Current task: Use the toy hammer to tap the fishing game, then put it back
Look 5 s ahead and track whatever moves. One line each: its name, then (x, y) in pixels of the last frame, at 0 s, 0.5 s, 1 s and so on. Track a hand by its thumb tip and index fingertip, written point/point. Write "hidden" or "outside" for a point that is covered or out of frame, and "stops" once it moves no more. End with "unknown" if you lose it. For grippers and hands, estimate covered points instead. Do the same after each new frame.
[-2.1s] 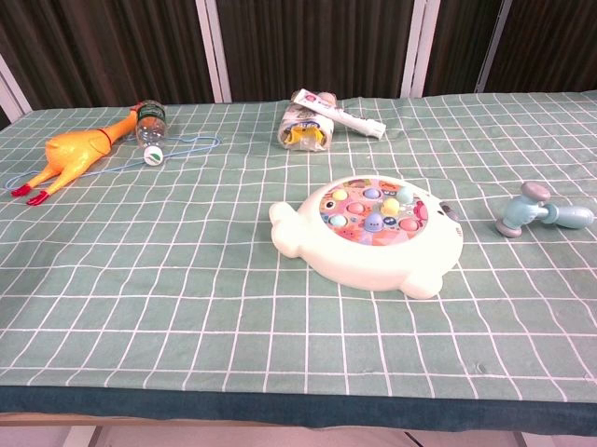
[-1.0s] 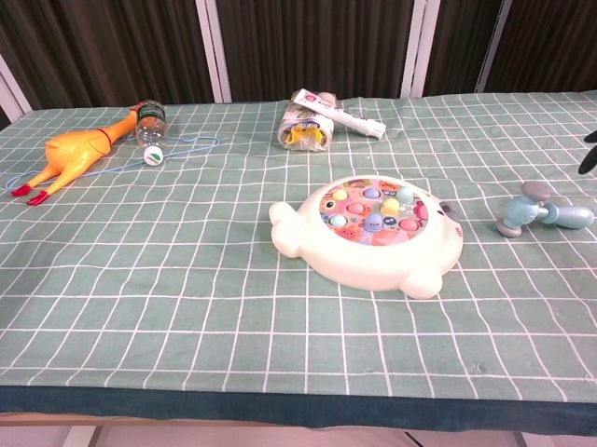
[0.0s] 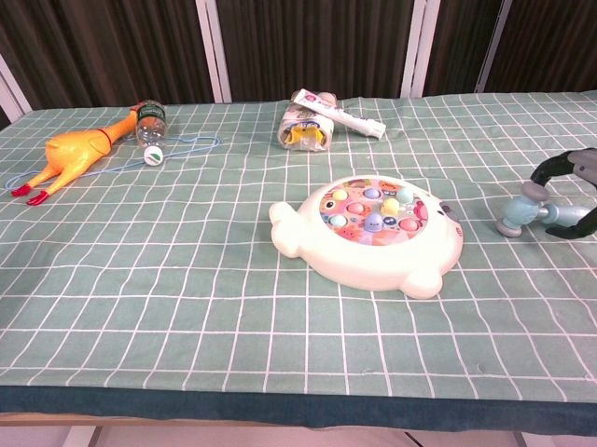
blue toy hammer: (541, 211) (541, 211) (541, 211) (544, 210) (545, 201) (532, 182) (480, 172) (458, 161) (452, 163) (445, 165) (436, 163)
five-fingered robot hand: (548, 230)/(534, 187) (541, 225)/(533, 190) (540, 224)/(536, 193) (544, 222)/(545, 201) (543, 211)/(548, 196) (531, 194)/(540, 178) (476, 184)/(484, 166) (456, 172)/(458, 154) (451, 175)/(447, 155) (445, 176)/(439, 157) (437, 174)/(432, 154)

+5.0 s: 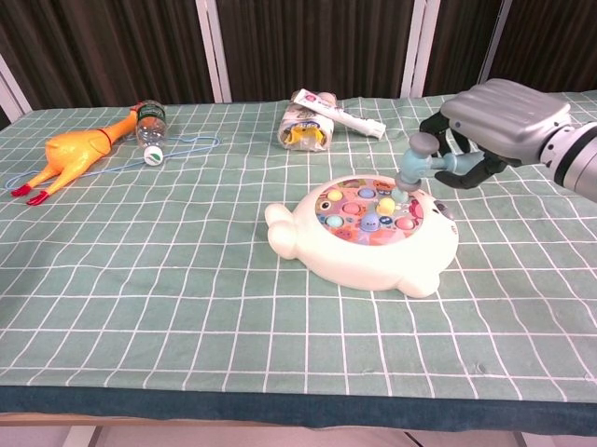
blue toy hammer: (436, 163) (421, 171) (419, 183) (418, 167) (402, 180) (401, 189) (411, 185) (443, 172) (526, 186) (549, 228) (545, 234)
five-fingered robot hand: (437, 174)/(432, 154) (421, 183)/(416, 162) (418, 195)/(412, 173) (417, 179)/(413, 157) (403, 193)/(396, 170) (403, 202)/(395, 180) (410, 198)/(403, 176) (441, 185)/(436, 162) (522, 200)/(517, 176) (545, 240)/(537, 217) (539, 246)/(531, 222)

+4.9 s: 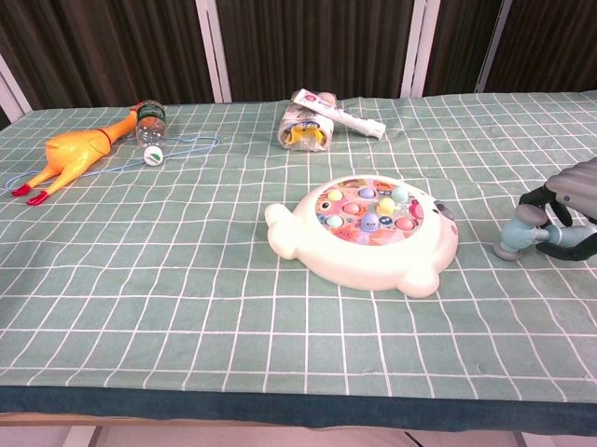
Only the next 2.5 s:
blue toy hammer: (544, 234) (550, 235) (548, 227) (550, 226) stops
five-fingered robot hand: (537, 246)/(531, 223) (545, 245)/(530, 221) (550, 236)/(534, 215) (556, 245)/(534, 215) (567, 246)/(542, 220) (576, 232)/(551, 205)

